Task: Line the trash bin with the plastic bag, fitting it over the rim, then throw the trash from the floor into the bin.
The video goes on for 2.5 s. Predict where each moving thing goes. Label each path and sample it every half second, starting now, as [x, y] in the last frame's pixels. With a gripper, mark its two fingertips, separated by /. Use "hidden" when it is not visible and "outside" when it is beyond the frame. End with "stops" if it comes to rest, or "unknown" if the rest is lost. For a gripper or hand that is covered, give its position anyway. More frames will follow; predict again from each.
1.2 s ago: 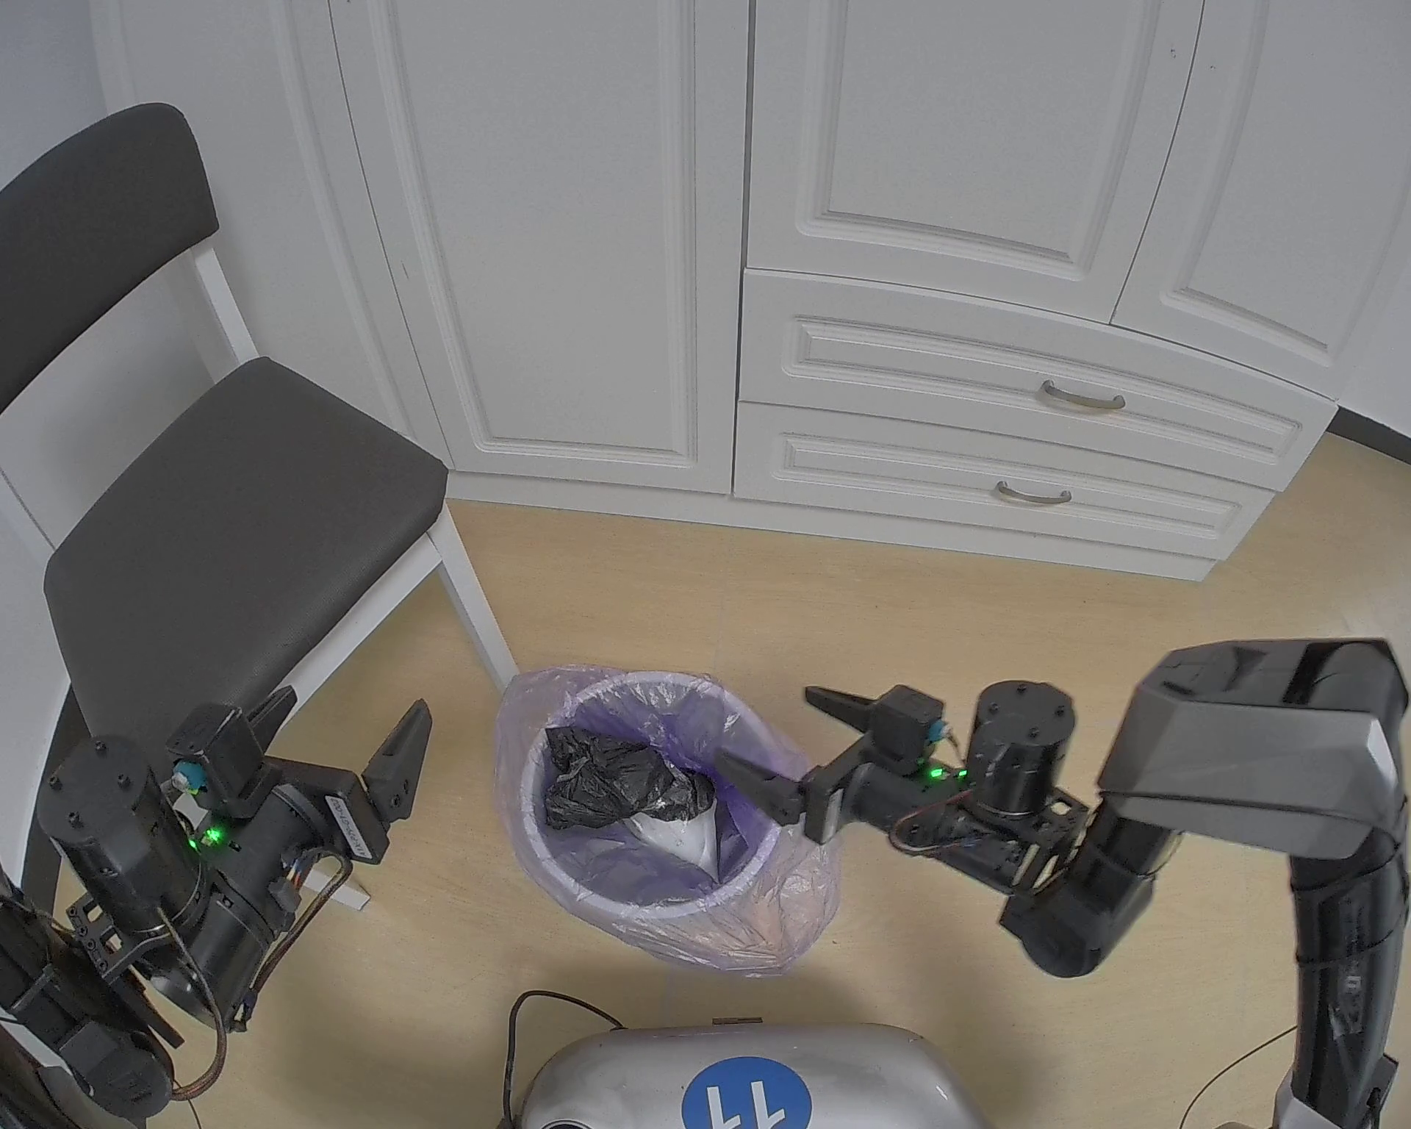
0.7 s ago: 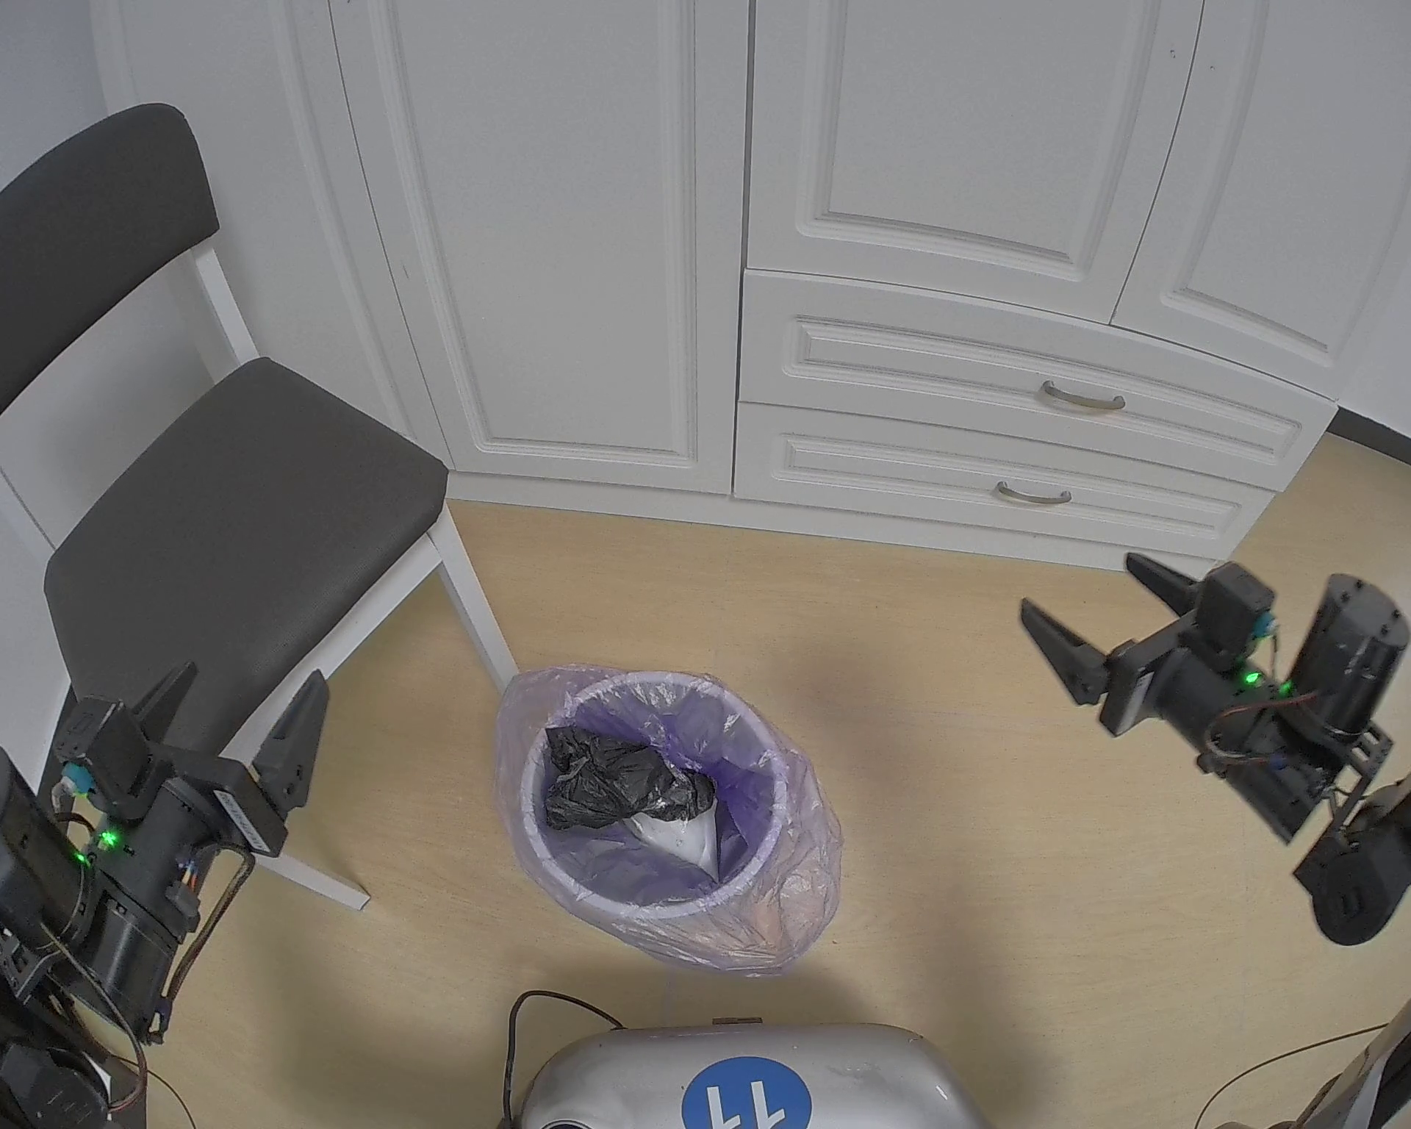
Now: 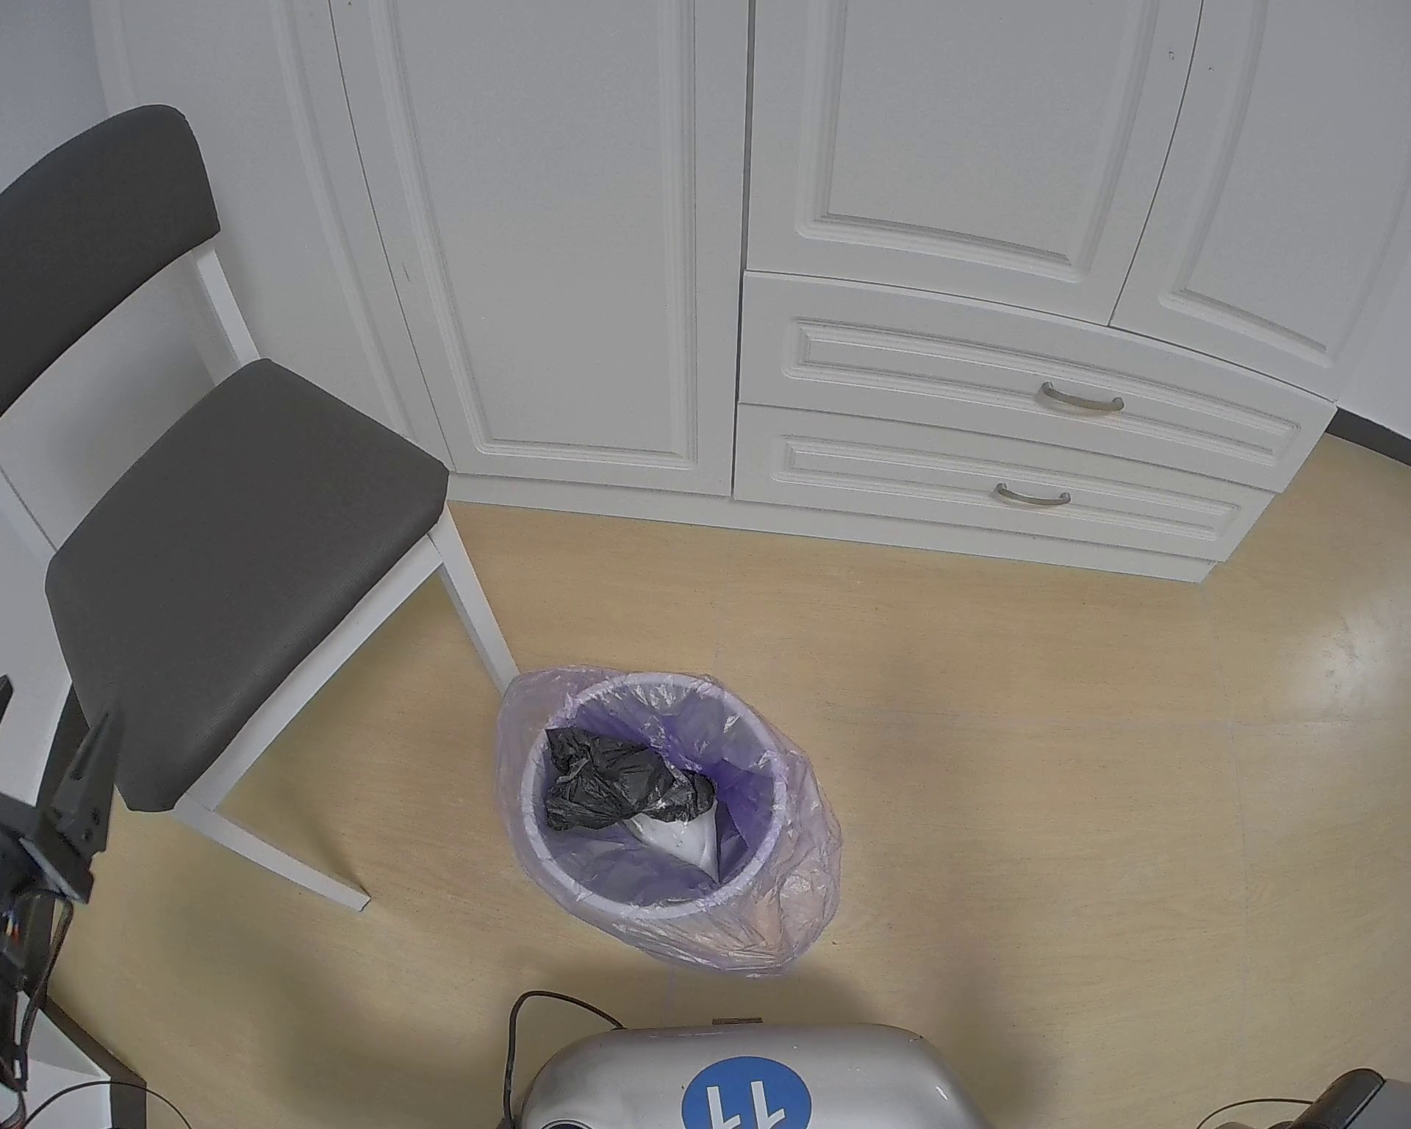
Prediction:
robot's left gripper: [7, 684]/[110, 703] outside outside/[31, 887] [27, 935]/[111, 957] [59, 946]/[157, 993] [60, 946]/[157, 994]
robot's right gripper: outside outside outside [1337, 937]/[1407, 889] [1306, 975]/[1383, 901] [1330, 944]/[1399, 899]

